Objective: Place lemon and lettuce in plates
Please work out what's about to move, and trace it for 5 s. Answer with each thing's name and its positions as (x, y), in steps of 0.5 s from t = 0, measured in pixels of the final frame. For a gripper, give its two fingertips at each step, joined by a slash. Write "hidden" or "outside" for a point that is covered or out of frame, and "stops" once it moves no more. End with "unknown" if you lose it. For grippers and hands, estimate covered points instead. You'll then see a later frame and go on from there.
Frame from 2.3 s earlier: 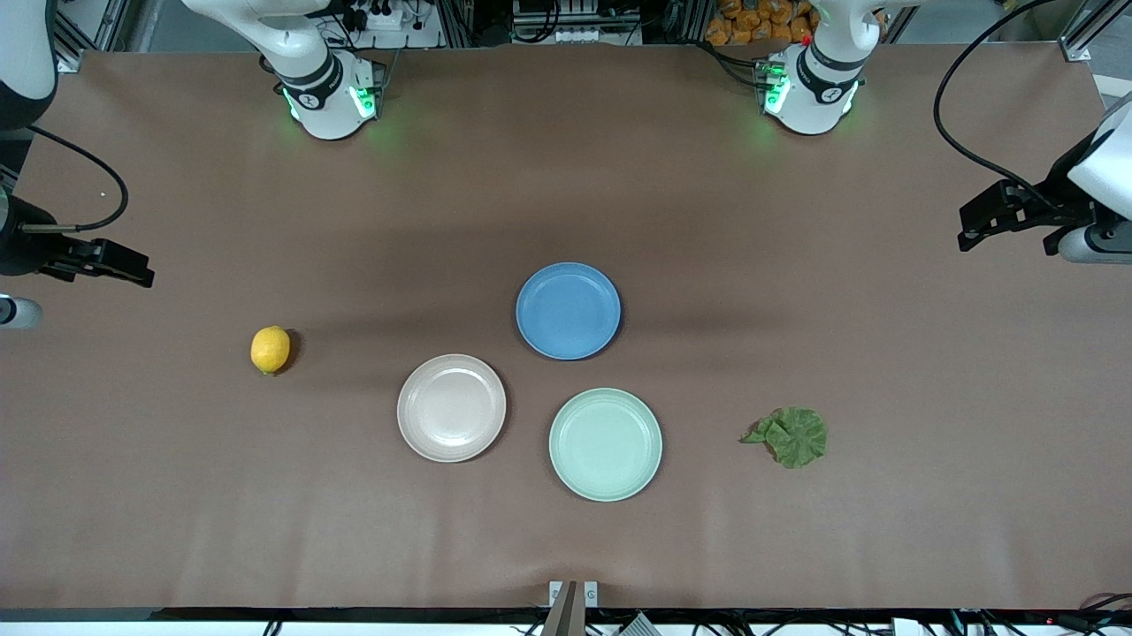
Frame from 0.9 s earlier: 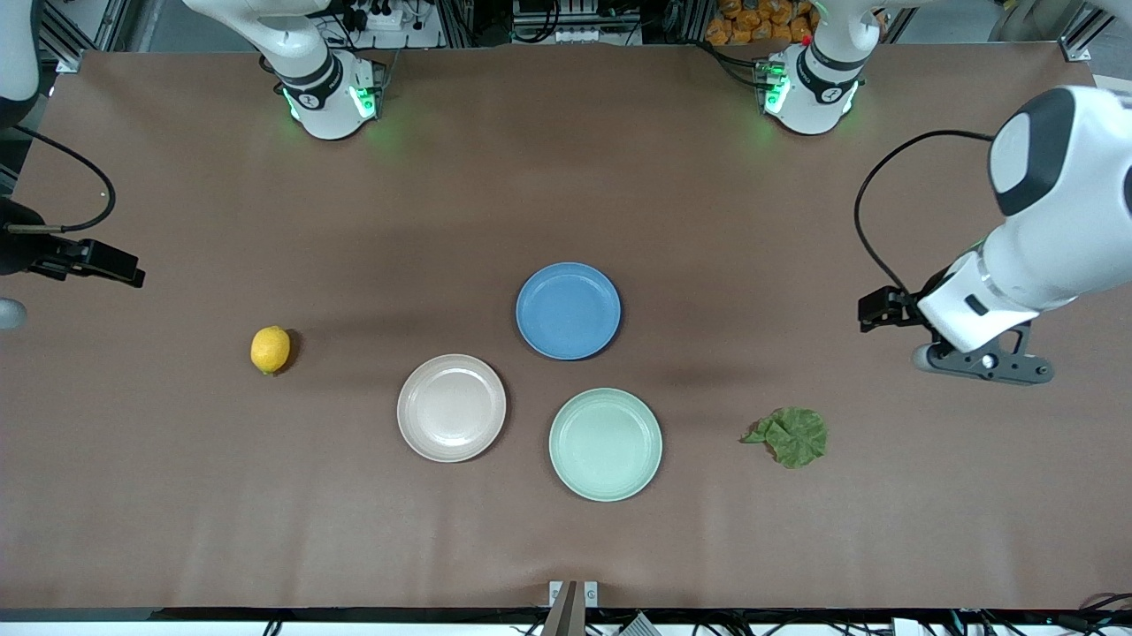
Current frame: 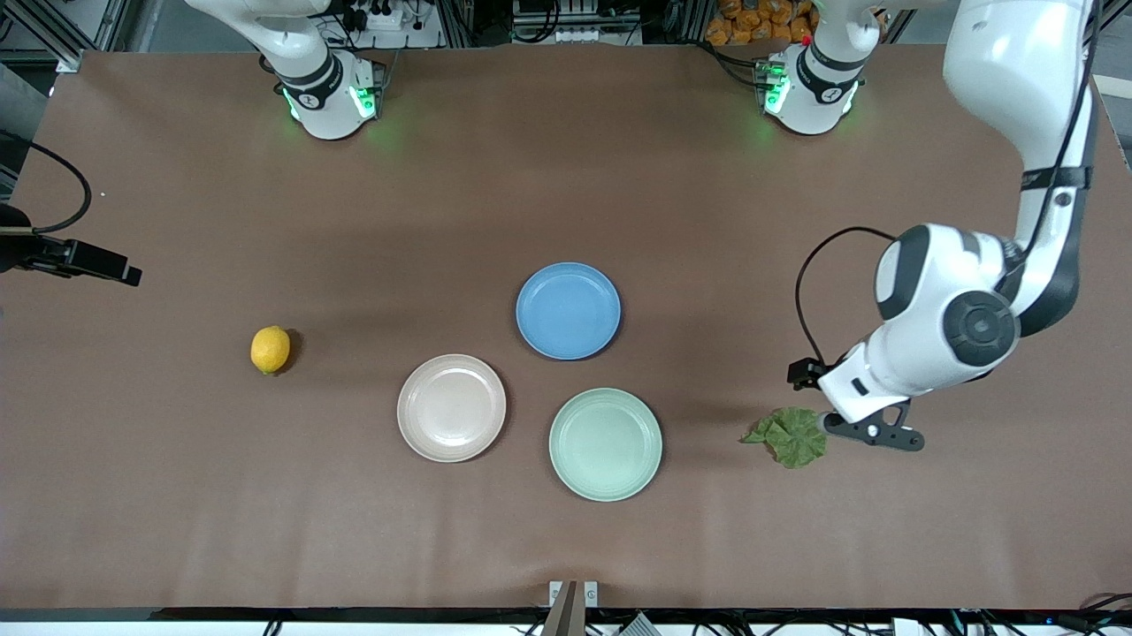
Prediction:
green lettuce leaf: (789, 436) (789, 436) (789, 436) (789, 436) (789, 438) (785, 442) (772, 451) (747, 453) (702, 451) (655, 450) (625, 445)
robot's left gripper: (797, 386)/(852, 399) (785, 405)/(838, 417) (767, 421)/(816, 433) (762, 424)/(807, 434) (777, 432)/(790, 435) (788, 441)/(790, 442) (776, 447)/(778, 447) (737, 440)/(740, 441) (703, 441)/(705, 441) (649, 436)/(651, 436) (621, 432)/(623, 433)
robot's right gripper: (76, 271)/(137, 278) (94, 275)/(153, 282) (107, 287)/(163, 295) (118, 299)/(174, 306) (138, 311)/(191, 318) (160, 326)/(211, 332) (182, 332)/(232, 337) (203, 342)/(250, 346) (228, 354)/(273, 357) (240, 353)/(284, 355) (249, 352)/(292, 354)

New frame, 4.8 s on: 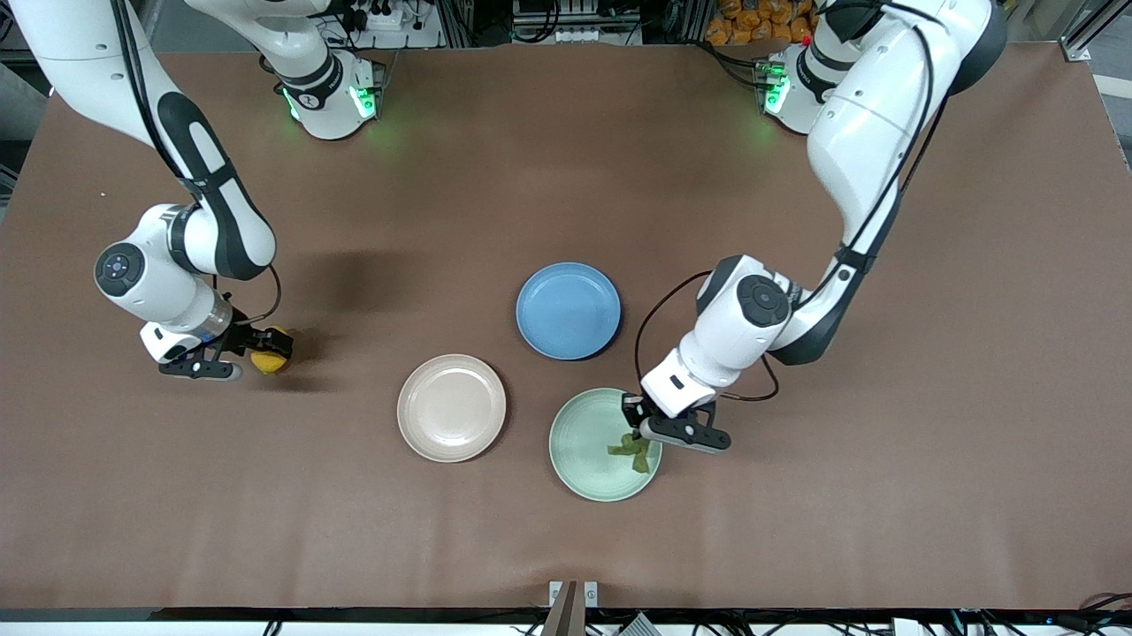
yellow lemon: (271, 350) (271, 350) (269, 350) (267, 351) (275, 371) (308, 389) (362, 401) (409, 391) (427, 396) (445, 400) (453, 403)
green lettuce leaf: (633, 449) (617, 442) (611, 443) stops
robot's left gripper: (632, 437)/(634, 438) (614, 429)/(622, 431) (603, 428)/(645, 438) (645, 440)/(696, 448) (689, 423)/(744, 430) (729, 410)/(786, 415) (757, 401)/(816, 407) (796, 383)/(860, 387) (826, 376)/(890, 379) (882, 361)/(950, 359) (921, 342)/(992, 337)
robot's right gripper: (245, 352)/(288, 354) (254, 354)/(296, 356) (262, 356)/(292, 358) (264, 356)/(291, 358) (273, 376)/(302, 377) (301, 395)/(331, 398) (359, 403)/(389, 407) (406, 392)/(436, 397) (429, 405)/(458, 409) (445, 405)/(475, 408) (431, 405)/(476, 410)

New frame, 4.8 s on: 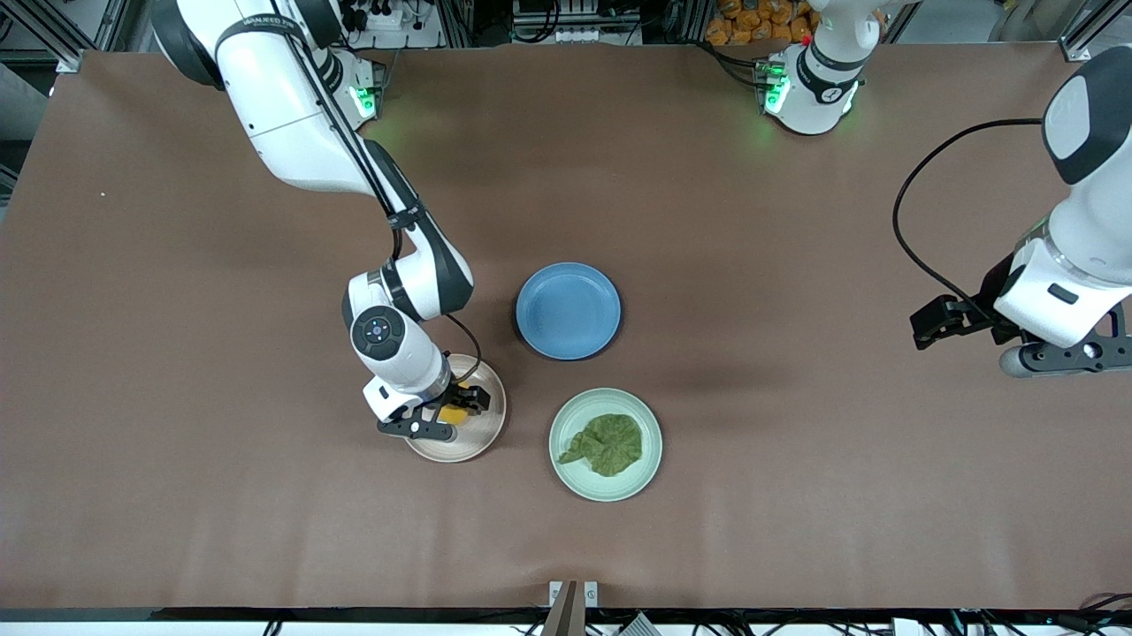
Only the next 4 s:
robot's left gripper: (919, 345)/(990, 339) (920, 340)/(991, 334) (924, 318)/(998, 312) (939, 273)/(1016, 265) (958, 249)/(1036, 241) (971, 234)/(1049, 230) (956, 231)/(1035, 229) (937, 228)/(1014, 229) (941, 233)/(1016, 232)
robot's right gripper: (434, 405)/(479, 409) (403, 398)/(450, 405) (336, 396)/(387, 398) (228, 371)/(281, 366) (146, 343)/(203, 342) (55, 293)/(120, 297) (43, 267)/(107, 272) (55, 261)/(118, 266) (44, 255)/(109, 259)

